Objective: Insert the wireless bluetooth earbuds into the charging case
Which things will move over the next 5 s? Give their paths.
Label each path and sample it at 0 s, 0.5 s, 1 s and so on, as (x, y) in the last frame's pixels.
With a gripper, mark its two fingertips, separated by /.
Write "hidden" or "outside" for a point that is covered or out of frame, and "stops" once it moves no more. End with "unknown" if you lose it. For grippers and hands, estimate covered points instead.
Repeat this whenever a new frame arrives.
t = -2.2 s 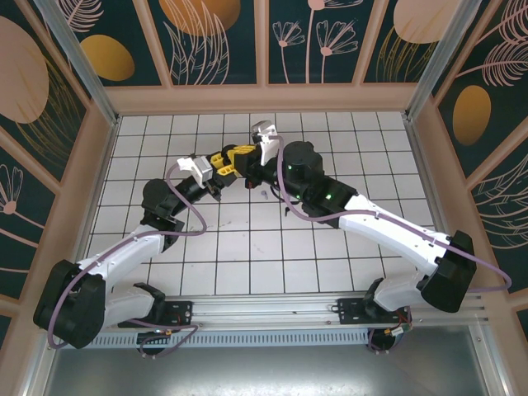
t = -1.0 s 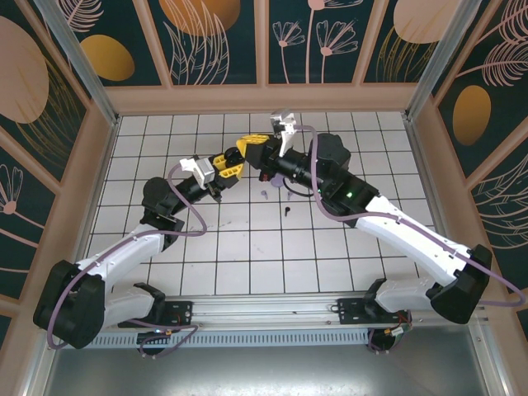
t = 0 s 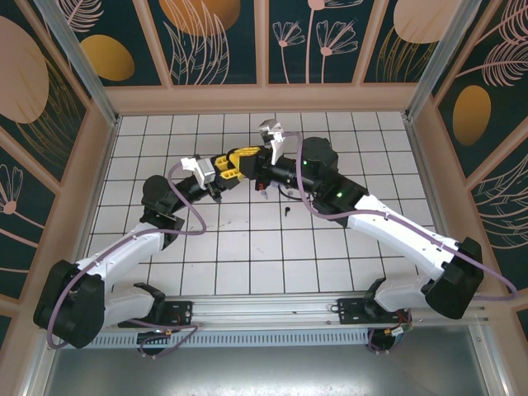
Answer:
robot's right gripper: (235, 156)/(235, 155) (235, 154)/(236, 153) (234, 155)/(234, 154) (233, 159)/(234, 158) (236, 148)/(252, 140) (285, 138)/(303, 143) (287, 186)/(303, 193) (283, 194)/(296, 199) (282, 203)/(293, 206) (283, 205)/(293, 208) (282, 207)/(291, 209)

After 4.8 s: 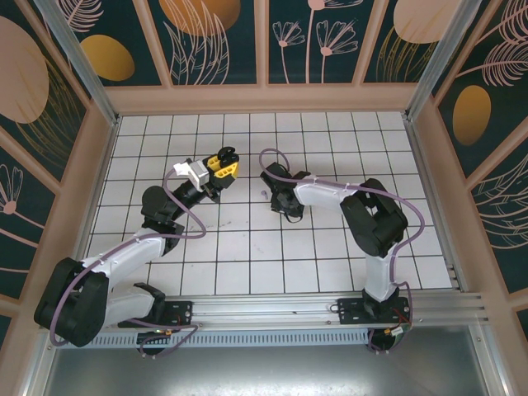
robot's right gripper: (281, 207)/(291, 209) (283, 207)/(291, 209) (285, 207)/(290, 208) (283, 189)/(288, 190) (277, 130)/(282, 131) (254, 126)/(259, 126) (242, 135)/(246, 134) (236, 146)/(240, 145) (235, 146)/(238, 145) (235, 145)/(239, 144) (240, 140)/(243, 139)

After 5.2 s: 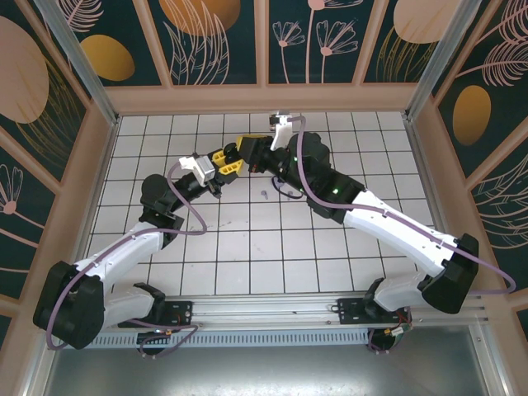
robot's right gripper: (240, 139)/(243, 138) (242, 137)/(244, 137) (242, 146)/(245, 145) (239, 148)/(241, 147) (240, 147)/(242, 145) (241, 145)/(243, 144) (241, 147)/(242, 146) (240, 149)/(241, 148) stops

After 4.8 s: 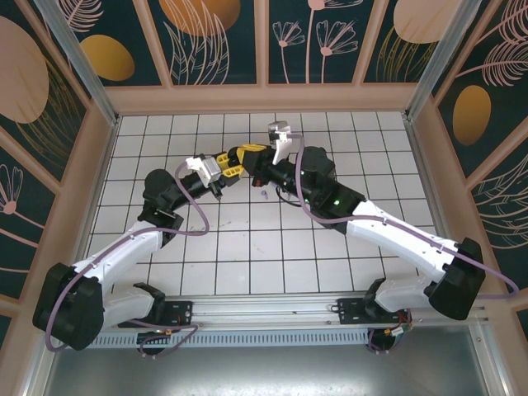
robot's right gripper: (241, 151)/(242, 150) (243, 153)/(244, 152) (251, 149)/(252, 149) (246, 152)/(247, 152) (246, 148)/(247, 148) stops

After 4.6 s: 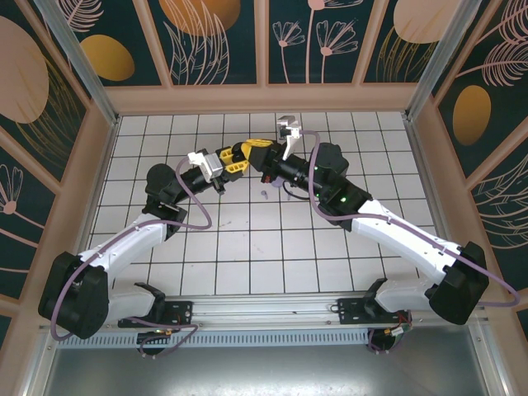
black round charging case: (241, 152) (240, 151) (240, 151) (238, 148) (235, 139) stops
black earbud: (238, 157) (238, 156) (237, 156) (235, 152) (232, 144) stops
black earbud: (243, 153) (243, 153) (242, 152) (241, 149) (240, 141) (239, 136) (238, 136) (238, 136) (238, 136) hidden hidden
robot's left gripper: (246, 153)/(249, 159) (245, 153)/(249, 159) (245, 153)/(248, 159) (244, 149)/(247, 156) (237, 138)/(242, 144) stops
robot's right gripper: (245, 146)/(246, 145) (245, 147)/(246, 146) (243, 146)/(244, 145) (243, 140)/(244, 139) (247, 134)/(248, 133) (248, 127)/(249, 127) (243, 130)/(244, 130) (246, 127)/(246, 127) (241, 127)/(242, 127) stops

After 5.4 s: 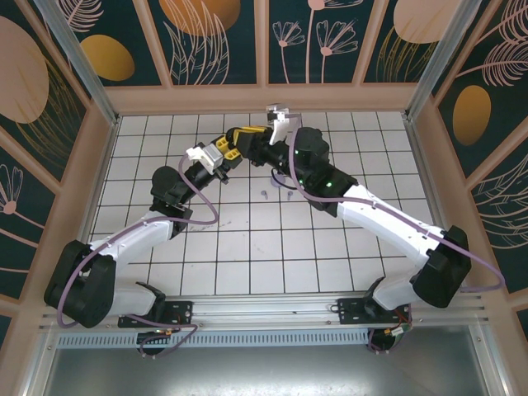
black round charging case: (235, 137) (237, 139) (243, 144) (245, 149) (244, 160) (236, 192) (226, 201) stops
robot's left gripper: (239, 138)/(244, 144) (241, 140)/(245, 145) (246, 145)/(250, 151) (248, 149)/(252, 155) (245, 161)/(249, 164) (237, 196)/(241, 197) (223, 202)/(231, 200) (204, 187)/(219, 185) (187, 142)/(211, 139) (180, 128)/(207, 124) (183, 125)/(210, 123)
robot's right gripper: (236, 132)/(243, 131) (242, 113)/(258, 109) (241, 103)/(242, 103) (240, 136)/(240, 136) (282, 133)/(287, 135) (281, 169)/(291, 173) (276, 170)/(290, 175) (271, 160)/(291, 166) (270, 167)/(288, 172) (271, 168)/(289, 174) (267, 175)/(286, 176)

